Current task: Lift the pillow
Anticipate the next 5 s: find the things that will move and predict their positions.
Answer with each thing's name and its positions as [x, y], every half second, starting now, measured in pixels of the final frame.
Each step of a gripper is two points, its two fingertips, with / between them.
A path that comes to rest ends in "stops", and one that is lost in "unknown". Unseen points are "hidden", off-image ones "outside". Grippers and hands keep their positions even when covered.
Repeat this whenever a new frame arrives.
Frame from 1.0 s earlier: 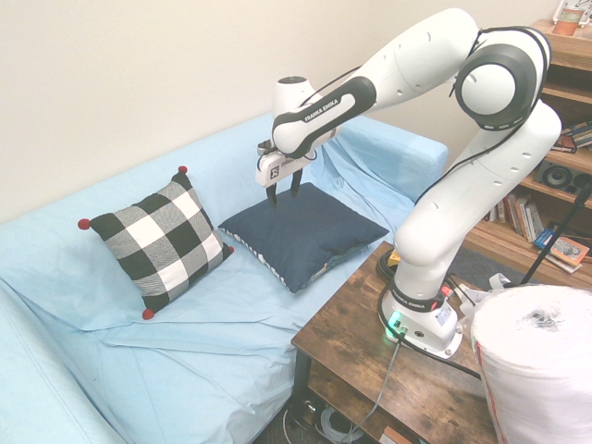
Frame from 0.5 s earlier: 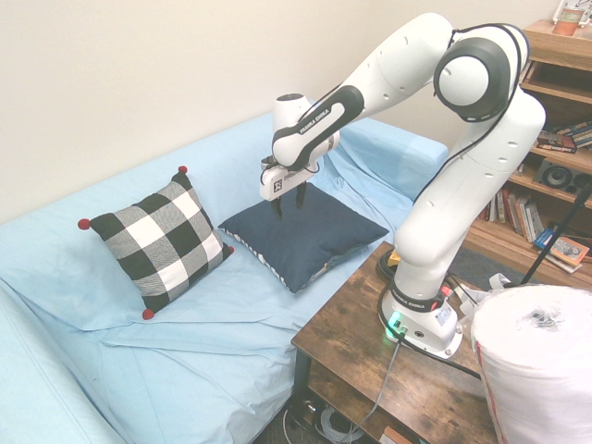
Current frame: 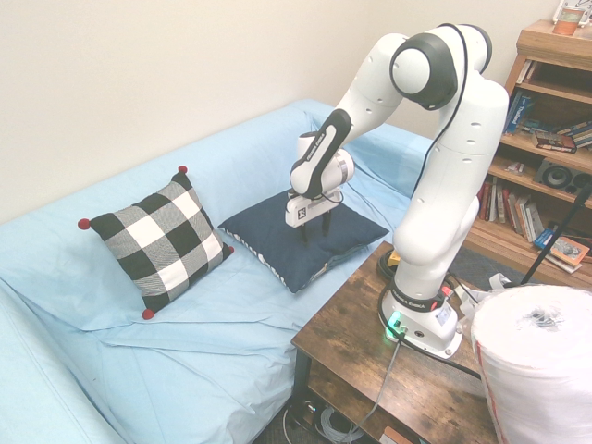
navy pillow with striped side: [302, 235] [302, 235] [302, 235] [301, 231] [291, 211] [281, 191] [271, 184] [261, 177] [254, 171] stops
robot gripper: [305, 242]/[326, 232] [324, 272]/[344, 261] [328, 271]/[349, 261] [326, 260]/[346, 249] [309, 221]/[329, 211] [293, 182]/[313, 173] [272, 165]/[291, 156] [250, 148]/[270, 139] [233, 135]/[252, 126] [230, 137]/[249, 128] [228, 138]/[246, 129]

